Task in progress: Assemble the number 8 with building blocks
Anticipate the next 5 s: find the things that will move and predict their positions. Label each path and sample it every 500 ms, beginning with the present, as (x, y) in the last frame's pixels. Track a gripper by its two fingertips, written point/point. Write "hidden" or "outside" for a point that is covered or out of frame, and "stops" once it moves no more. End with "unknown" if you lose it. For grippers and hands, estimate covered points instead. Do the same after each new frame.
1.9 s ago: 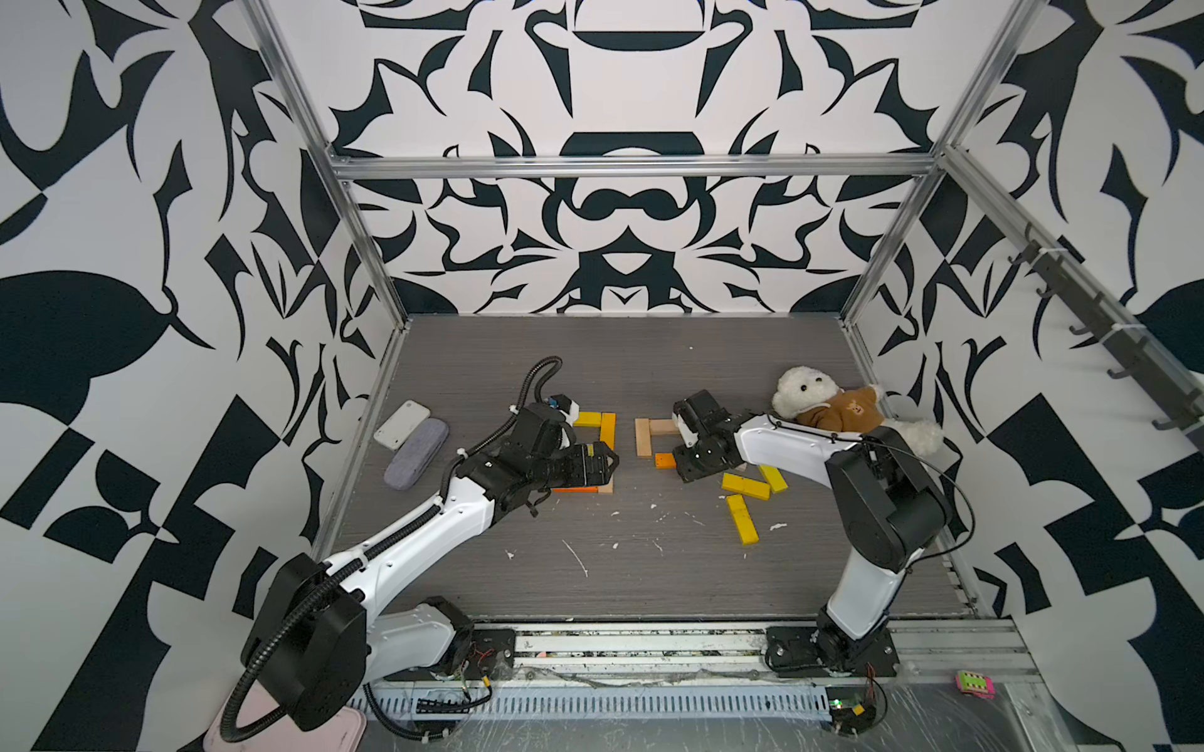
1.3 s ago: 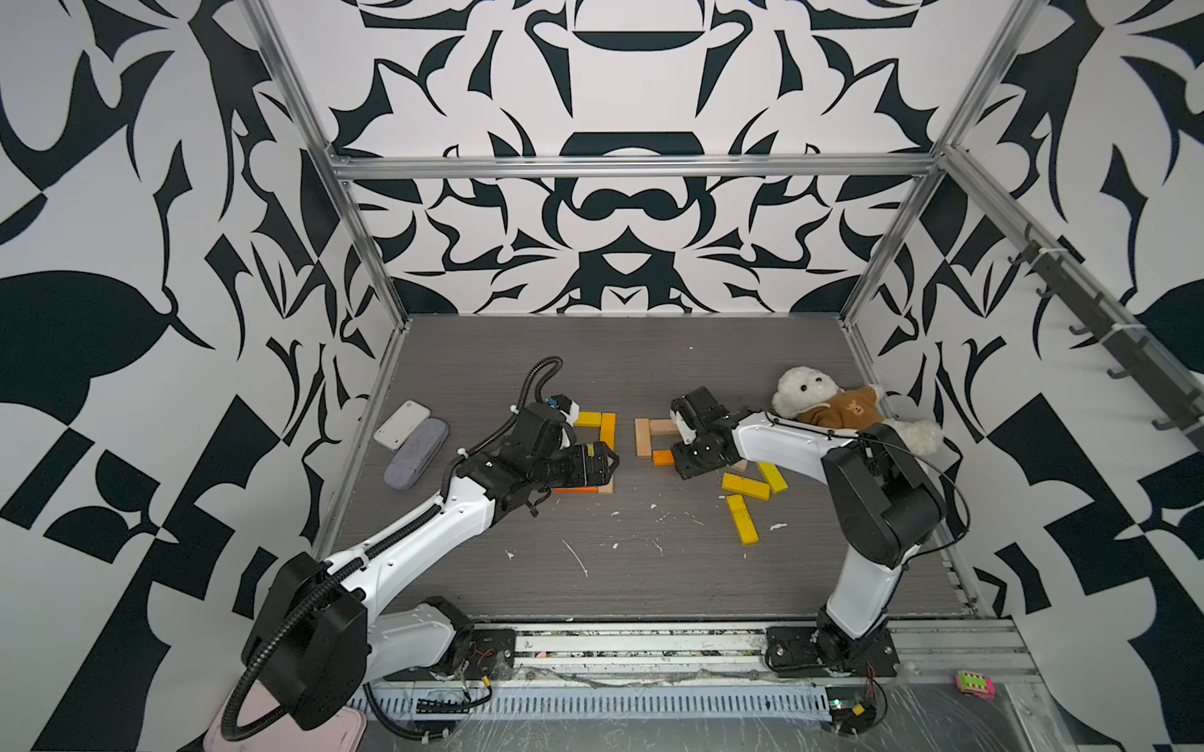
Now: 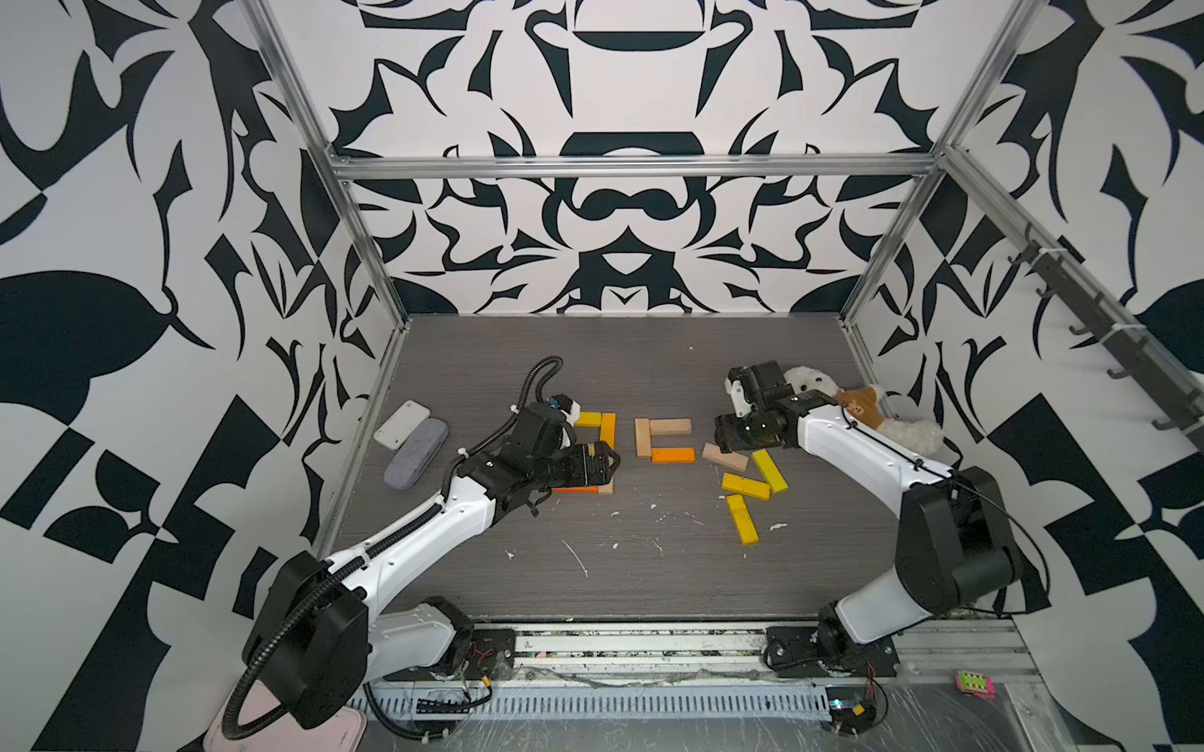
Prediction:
tan wooden block: (724, 459) (724, 459) (730, 455) (707, 464) (684, 472) (659, 484) (648, 488) hidden hidden hidden hidden
robot's left gripper: (576, 464)/(619, 460) (577, 465)/(620, 462) (578, 465)/(620, 461) (578, 465)/(620, 461) (571, 458)/(614, 457) (546, 472)/(586, 466) (549, 472)/(588, 465) (550, 474)/(588, 467) (551, 473)/(590, 466) stops
robot's right gripper: (715, 436)/(746, 432) (710, 457)/(743, 451) (717, 447)/(738, 443) (718, 434)/(731, 433) (684, 441)/(697, 440) (648, 480)/(661, 479) (637, 477)/(651, 477) (634, 484)/(656, 484) (635, 492)/(653, 492) (641, 488)/(655, 488) (643, 486)/(656, 486)

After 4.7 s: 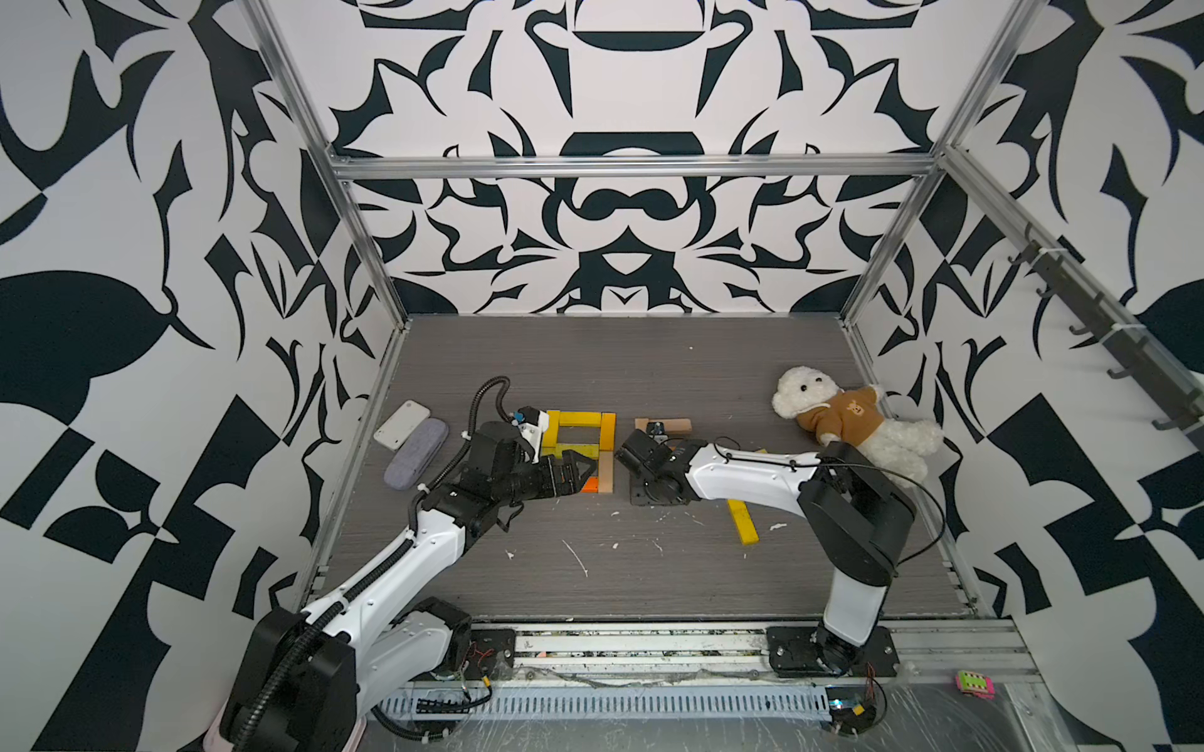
robot's right gripper: (643, 486)/(657, 486) (643, 485)/(656, 485) (641, 483)/(655, 483) (639, 481)/(653, 482) (630, 481)/(654, 482) (656, 460)/(675, 461) (682, 442)/(682, 442) (670, 438)/(671, 438) stops

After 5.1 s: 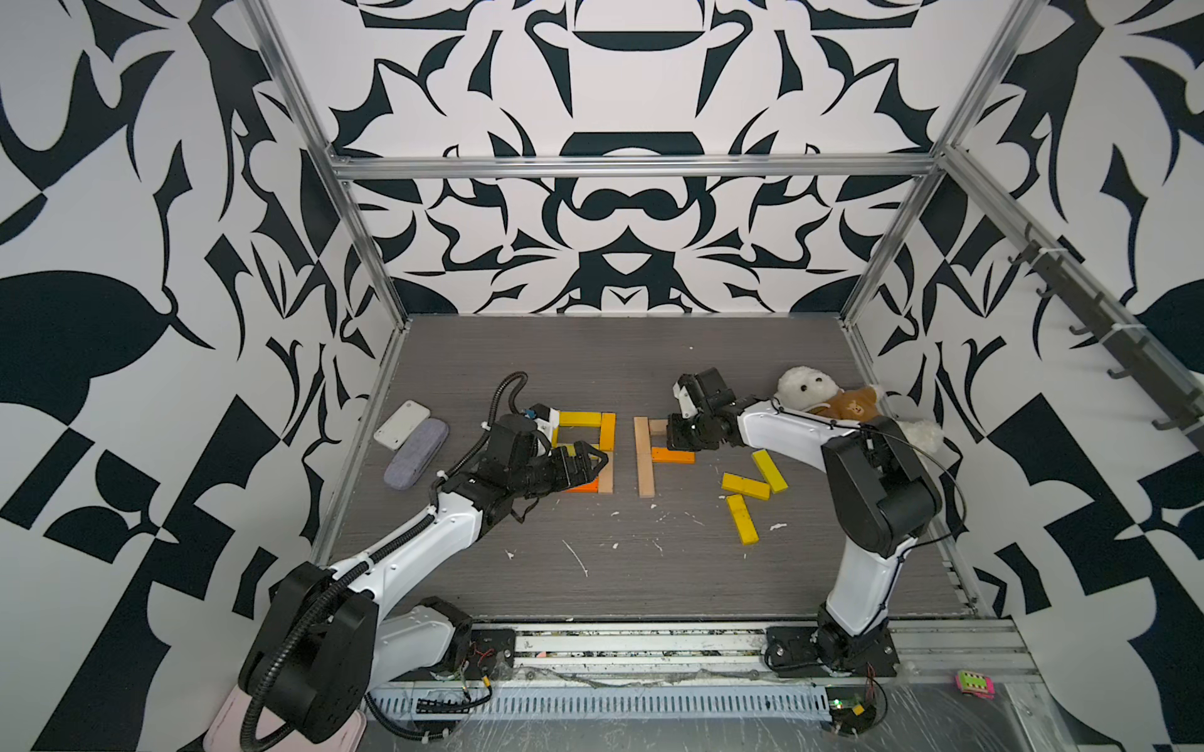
robot's right gripper: (668, 436)/(668, 436) (687, 461)/(687, 461) (689, 469)/(690, 469) (687, 464)/(688, 464) (688, 462)/(688, 462) (690, 462)/(691, 462) (677, 437)/(678, 437) (669, 430)/(678, 431) stops

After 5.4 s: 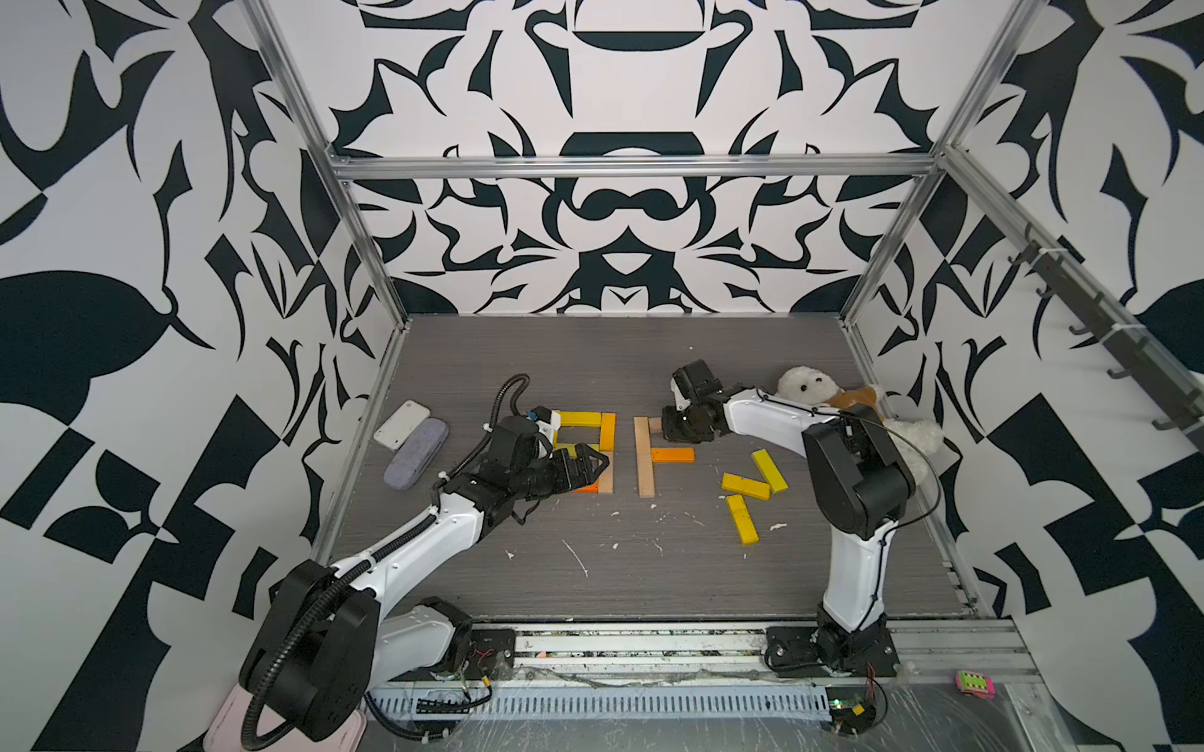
yellow block: (745, 485) hidden hidden (738, 483) (728, 480) (727, 477) (732, 472) (729, 463) (718, 449) (707, 444) (707, 442)
robot's right gripper: (663, 429)/(672, 430) (693, 453)/(718, 452) (735, 485)/(778, 492) (724, 486)/(762, 493) (725, 488)/(749, 488) (715, 480)/(755, 479) (724, 469)/(747, 469) (721, 456)/(734, 456) (711, 441)/(723, 441) (702, 427)/(712, 427) (702, 434)/(716, 434)

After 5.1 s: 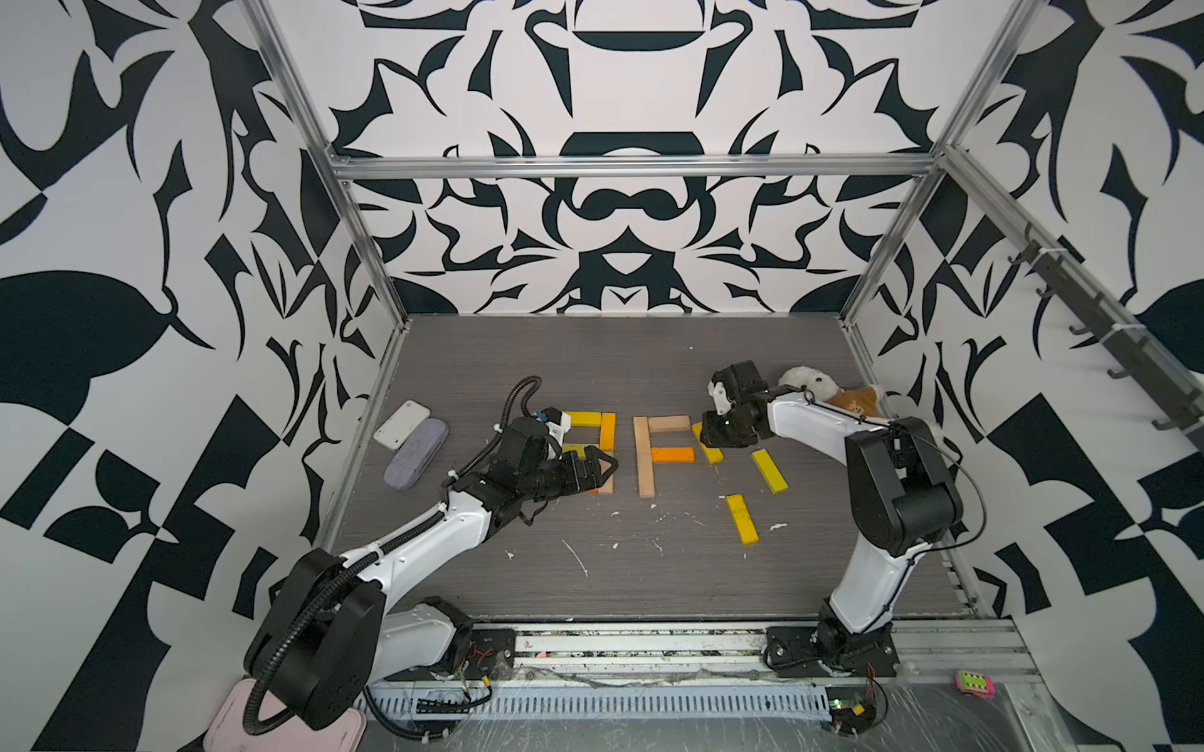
robot's left gripper: (582, 475)/(617, 465) (588, 478)/(623, 471) (598, 477)/(630, 478) (604, 476)/(636, 479) (605, 477)/(637, 480) (606, 478)/(638, 481) (605, 477)/(637, 480) (610, 480)/(642, 484) stops
robot's right gripper: (700, 435)/(716, 435) (699, 442)/(714, 441) (700, 436)/(712, 436) (695, 436)/(707, 437) (690, 434)/(703, 435) (686, 434)/(705, 436) (698, 428)/(721, 430) (729, 492)/(756, 495) (729, 515)/(754, 516) (734, 515)/(749, 517) (722, 499)/(736, 500)

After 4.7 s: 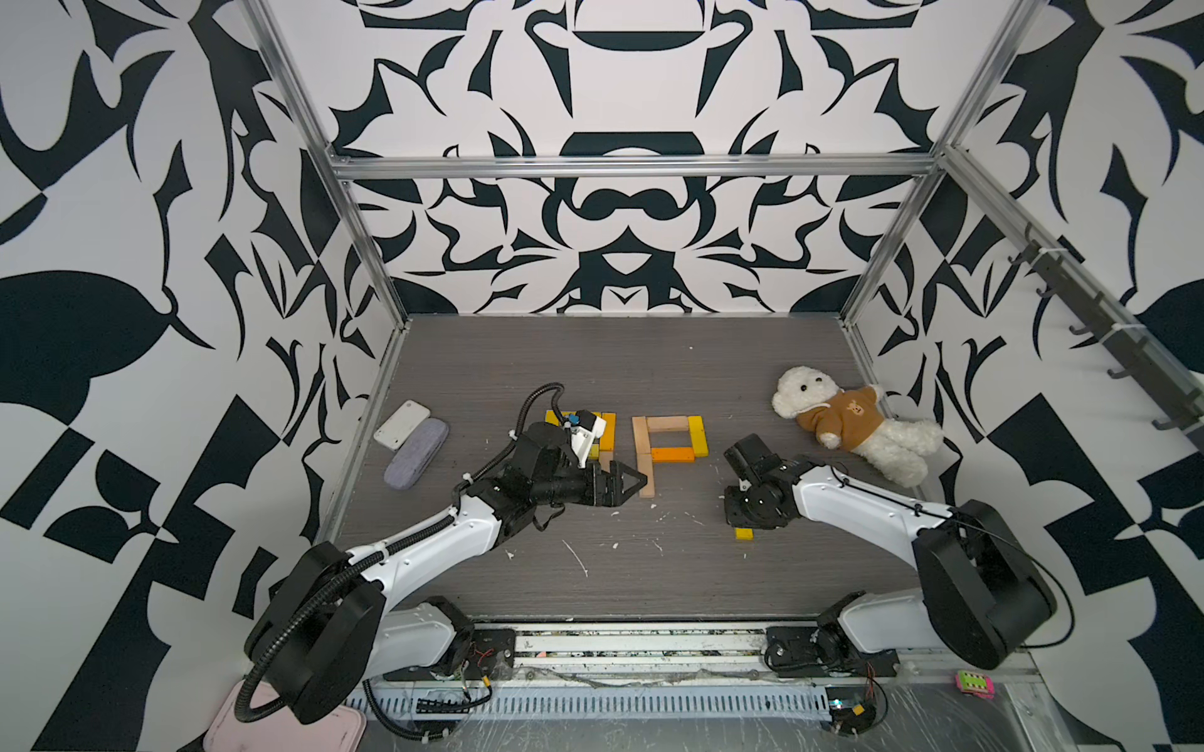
yellow block: (741, 515) (722, 493) (711, 479) stops
yellow block: hidden hidden (769, 472) (769, 472) (769, 472) (769, 472) (769, 472) (769, 472) (764, 468) (701, 497) (651, 541)
robot's left gripper: (615, 479)/(647, 481) (614, 478)/(646, 479) (612, 480)/(645, 481) (611, 480)/(644, 481) (610, 481)/(644, 482) (610, 479)/(643, 480) (610, 480)/(643, 483) (608, 482)/(641, 486) (608, 481)/(639, 481) (575, 462)/(604, 455) (553, 468)/(584, 458)
robot's right gripper: (732, 513)/(747, 514) (714, 490)/(728, 491) (703, 477)/(716, 477) (699, 475)/(712, 475) (694, 474)/(711, 474) (689, 469)/(714, 469) (740, 457)/(779, 466) (759, 468)/(785, 473) (755, 466)/(769, 467) (675, 507)/(687, 500) (645, 550)/(654, 539)

